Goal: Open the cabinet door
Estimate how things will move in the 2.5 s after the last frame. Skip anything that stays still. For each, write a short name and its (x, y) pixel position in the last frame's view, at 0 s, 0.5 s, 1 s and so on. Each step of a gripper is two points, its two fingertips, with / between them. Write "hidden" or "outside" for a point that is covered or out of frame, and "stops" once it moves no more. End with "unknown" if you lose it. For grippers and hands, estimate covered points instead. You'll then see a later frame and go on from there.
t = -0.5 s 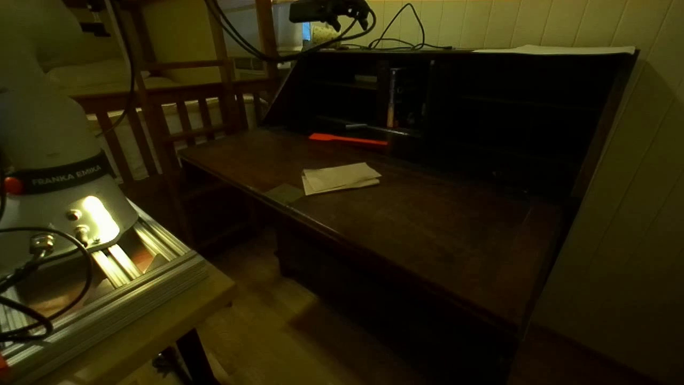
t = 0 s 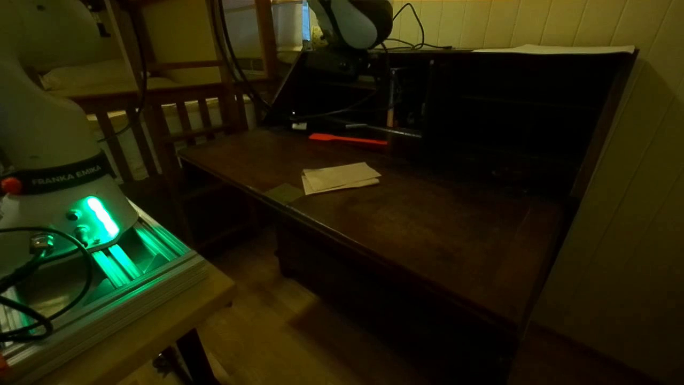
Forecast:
gripper: (376, 84)/(350, 80) (384, 88)/(358, 84) (404, 79)/(378, 80) (399, 82)/(375, 83) (410, 88)/(387, 88) (410, 87)/(386, 86)

